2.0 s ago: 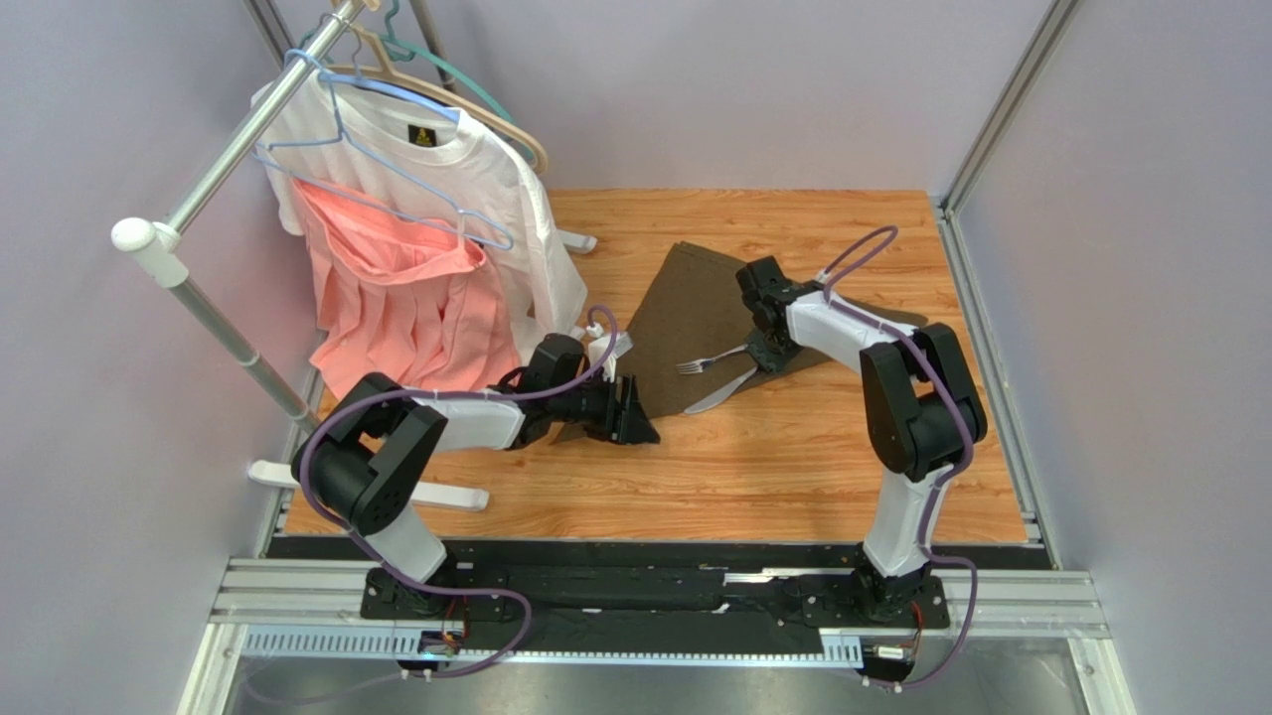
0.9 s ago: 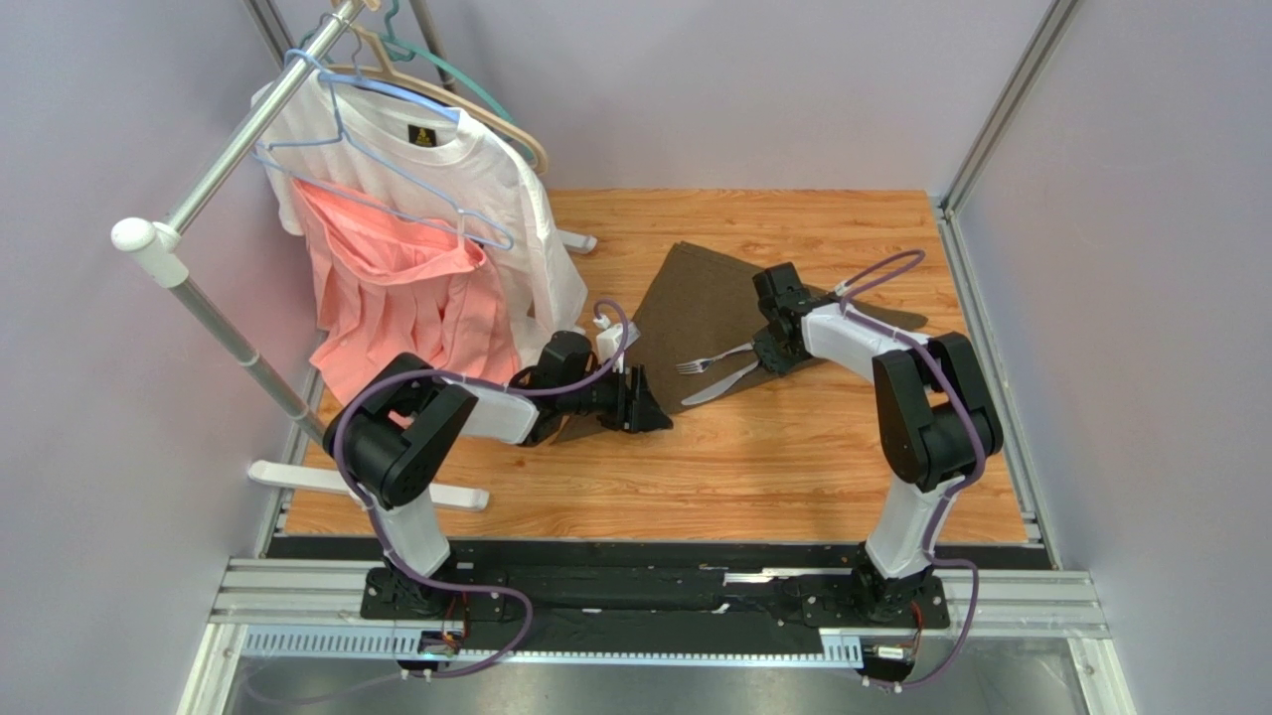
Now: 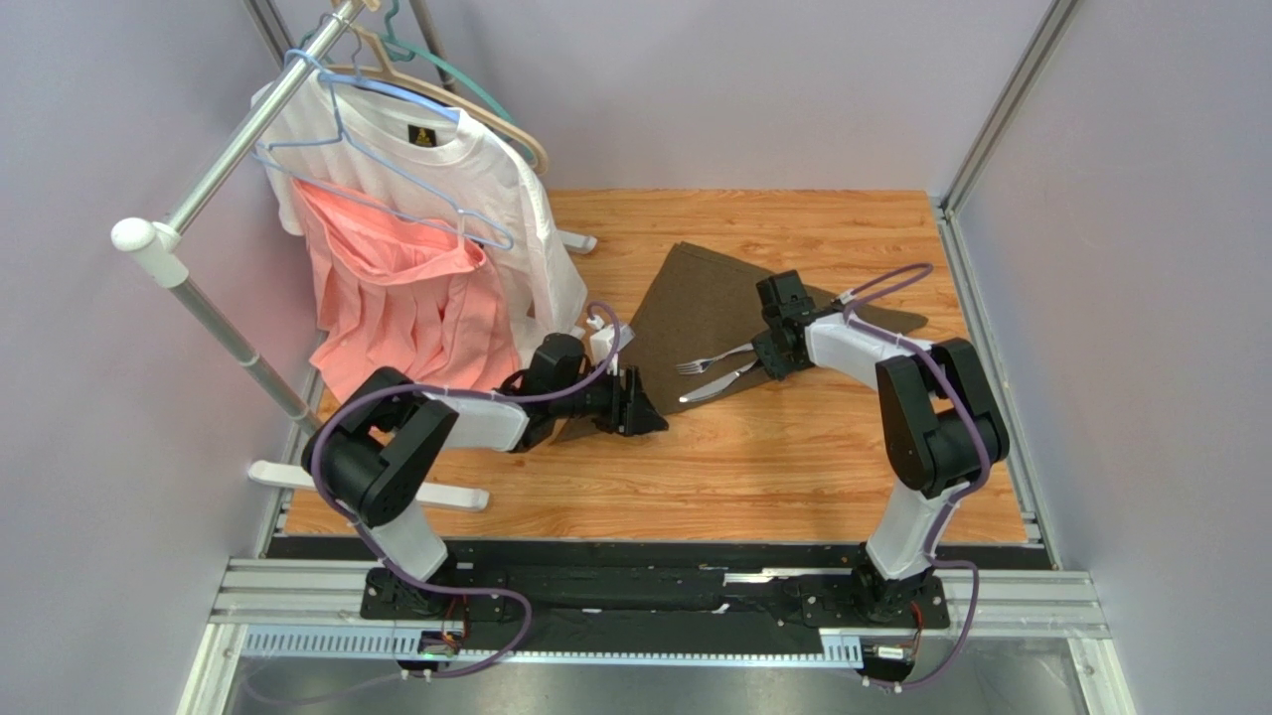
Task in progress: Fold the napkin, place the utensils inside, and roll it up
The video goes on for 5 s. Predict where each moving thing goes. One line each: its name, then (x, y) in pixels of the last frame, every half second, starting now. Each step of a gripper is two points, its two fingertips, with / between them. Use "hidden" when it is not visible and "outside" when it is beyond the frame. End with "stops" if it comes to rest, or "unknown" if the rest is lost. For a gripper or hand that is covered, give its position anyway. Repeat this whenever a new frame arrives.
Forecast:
robot's left gripper: (652, 420)/(668, 425) (623, 401)/(648, 409) (571, 353)/(604, 361) (542, 332)/(577, 342) stops
robot's right gripper: (764, 355)/(770, 366) (788, 352)/(802, 369) (879, 339)/(894, 357) (916, 335)/(929, 353) (927, 326)/(938, 344) (924, 328)/(932, 341) (929, 331)/(929, 331) (916, 308)/(916, 308) (811, 287)/(811, 287) (725, 316)/(725, 316) (696, 333)/(696, 333)

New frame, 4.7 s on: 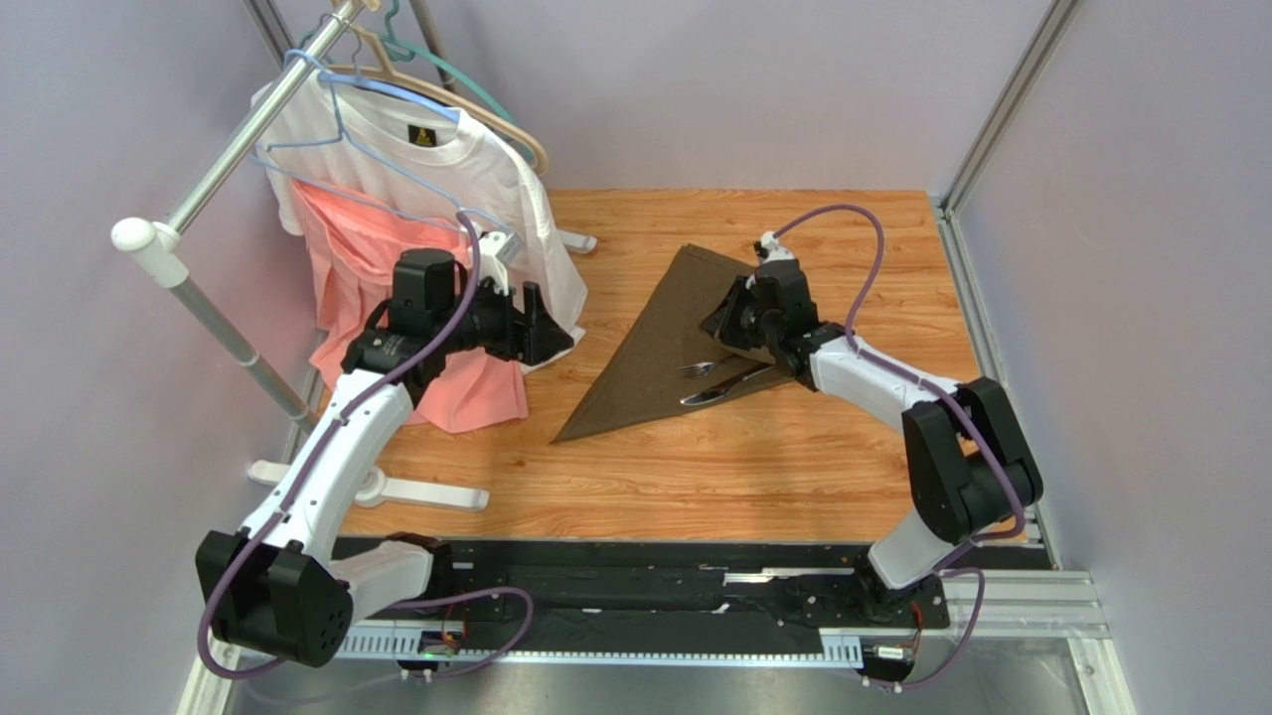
robot's left gripper: (540, 330)/(571, 339) (540, 330)/(571, 340) (541, 331)/(571, 341) (538, 344)/(569, 351) (542, 407)/(572, 399) (552, 419)/(576, 410) (546, 434)/(567, 425) (554, 437)/(568, 430) (553, 442)/(570, 434) stops
robot's right gripper: (706, 324)/(706, 324) (691, 341)/(691, 341) (684, 366)/(684, 366) (673, 375)/(688, 376) (683, 372)/(699, 372) (687, 378)/(703, 378) (689, 382)/(705, 382) stops

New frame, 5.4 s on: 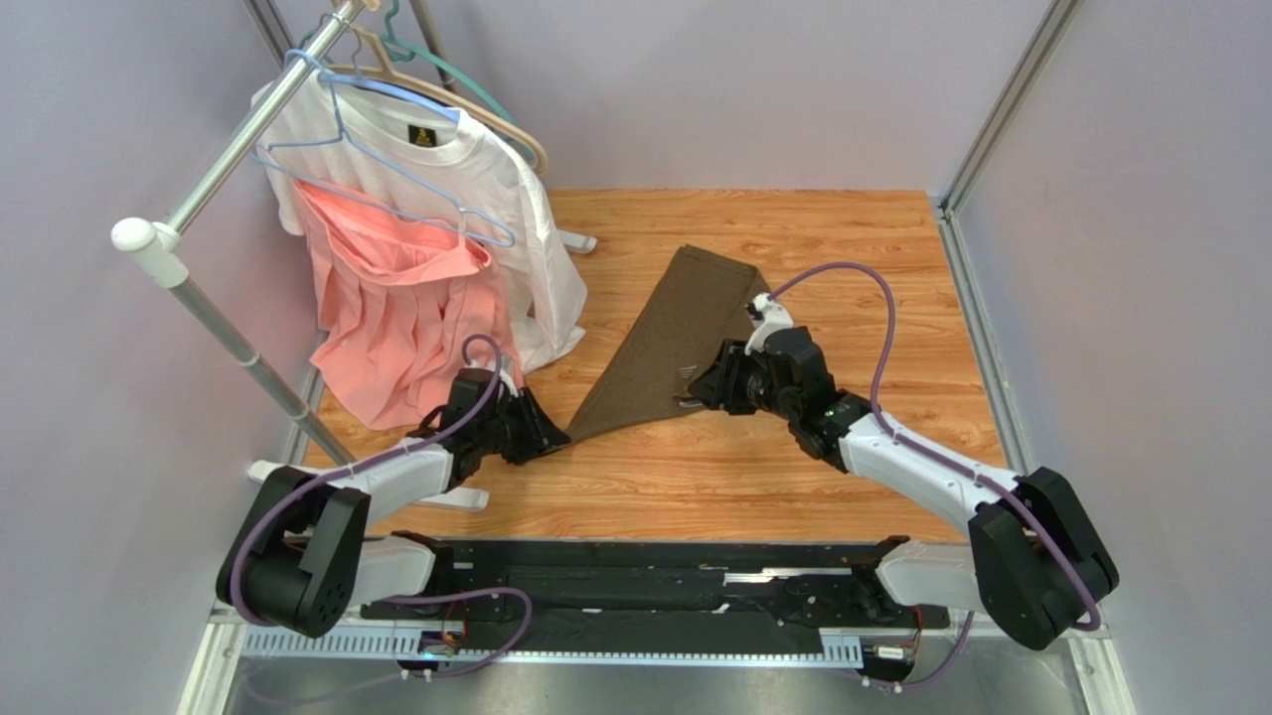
brown cloth napkin: (694, 344) (690, 346) (699, 337) (714, 334) (723, 334) stops
robot's left gripper: (559, 444)/(567, 440) (558, 436)/(558, 436) (609, 397)/(609, 397) (707, 353)/(707, 353) (766, 372)/(766, 372) (768, 367)/(768, 367) (775, 368)/(775, 368) (786, 365)/(786, 365) (781, 356)/(792, 372) (774, 331)/(799, 352) (670, 349)/(702, 358)
robot's right gripper: (690, 387)/(705, 387) (691, 389)/(706, 389) (737, 381)/(753, 384) (770, 382)/(786, 387) (782, 388)/(799, 393) (785, 390)/(801, 396) (792, 395)/(807, 402) (794, 396)/(809, 403) (802, 392)/(820, 401) (823, 374)/(841, 384) (802, 342)/(823, 350)

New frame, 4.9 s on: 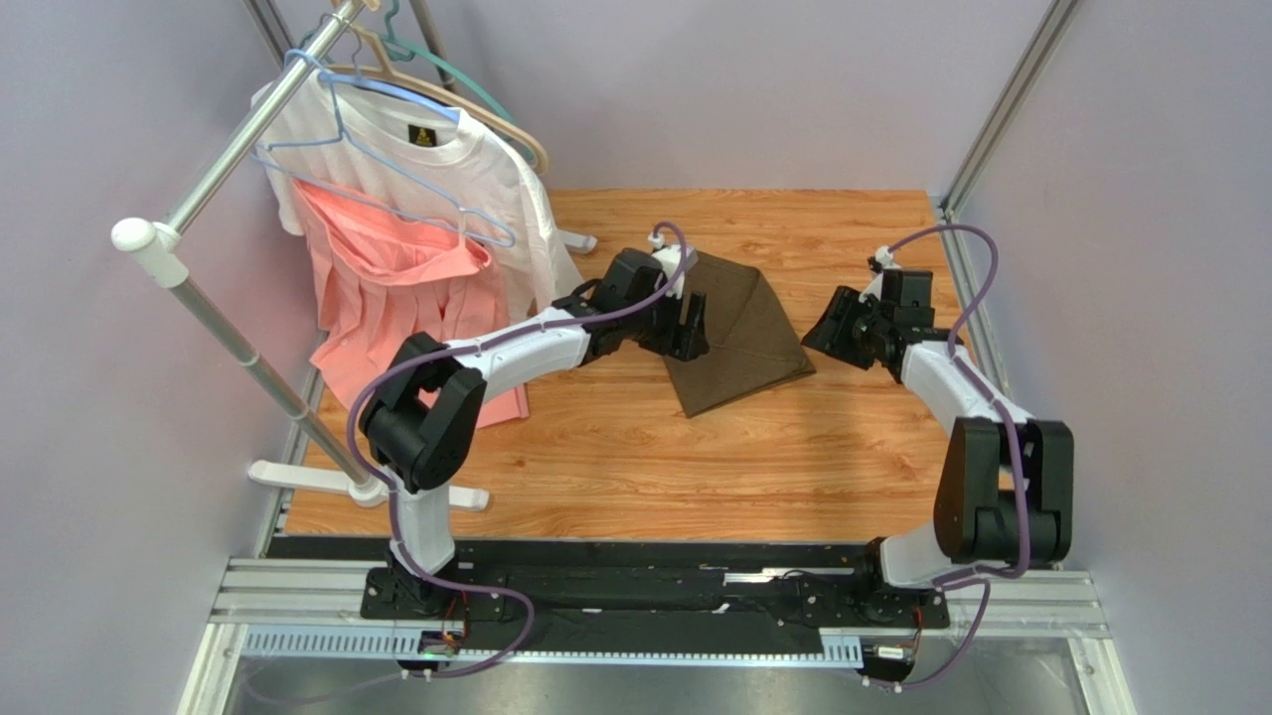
robot's left gripper: (678, 338)/(710, 349) (659, 361)/(690, 366) (650, 353)/(681, 357) (647, 354)/(677, 359) (637, 348)/(668, 357) (634, 356)/(664, 366) (622, 366)/(652, 372) (617, 362)/(647, 368) (615, 364)/(645, 369) (613, 363)/(643, 368) (607, 355)/(637, 360)
robot's right gripper: (805, 340)/(826, 349) (796, 356)/(816, 362) (796, 359)/(815, 365) (801, 374)/(805, 375) (797, 410)/(802, 413) (788, 388)/(808, 393) (740, 411)/(758, 407) (732, 425)/(752, 424) (742, 436)/(762, 437) (748, 427)/(768, 427) (732, 422)/(752, 416)

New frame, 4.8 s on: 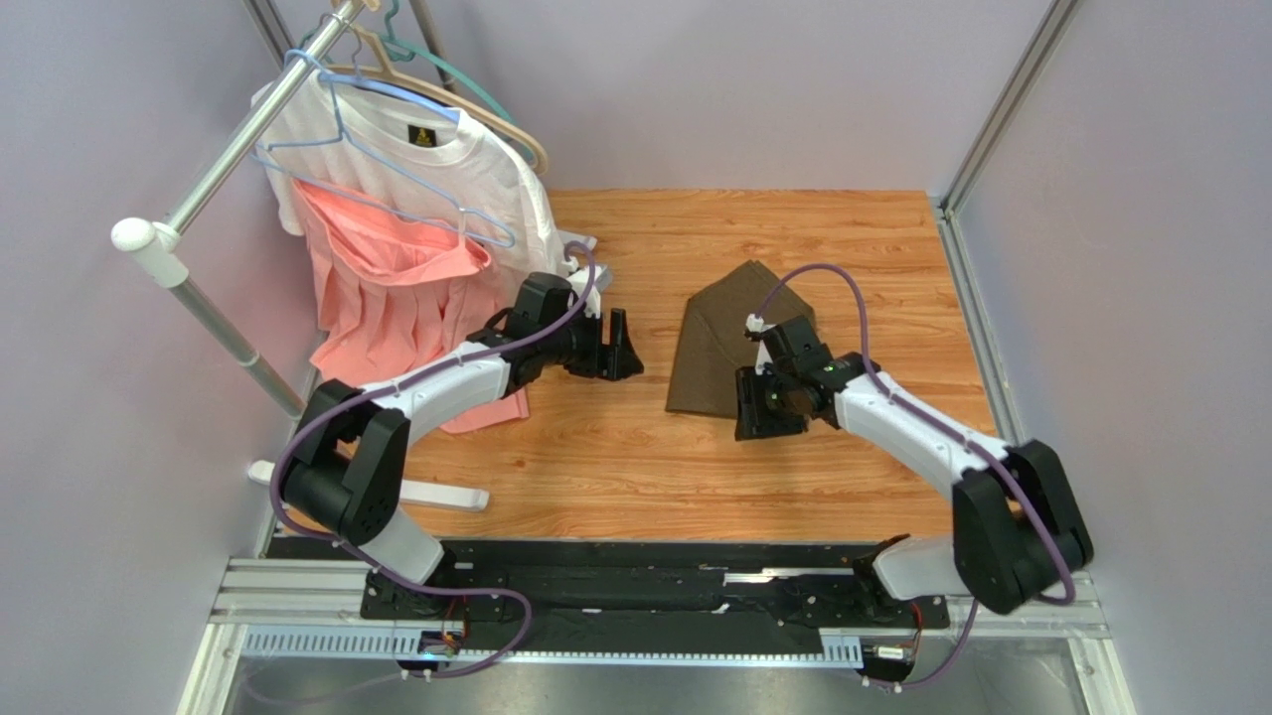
brown cloth napkin: (743, 352) (743, 352) (743, 352) (743, 352) (743, 352) (743, 352) (764, 359) (756, 381) (751, 392) (751, 398) (751, 402)
robot's left gripper: (611, 361)/(641, 367) (595, 352)/(625, 355) (593, 351)/(621, 354) (596, 353)/(623, 355) (597, 354)/(624, 355) (610, 358)/(633, 360) (638, 374)/(660, 383) (631, 385)/(654, 394) (641, 389)/(659, 413) (668, 408)/(682, 440) (680, 403)/(693, 437)
robot's right gripper: (737, 437)/(756, 435) (718, 405)/(748, 386) (713, 418)/(750, 379) (714, 431)/(740, 390) (717, 421)/(740, 387) (722, 409)/(729, 398) (721, 401)/(722, 399) (699, 416)/(700, 415) (686, 428)/(687, 427) (689, 438)/(690, 437) (692, 437)/(693, 436)

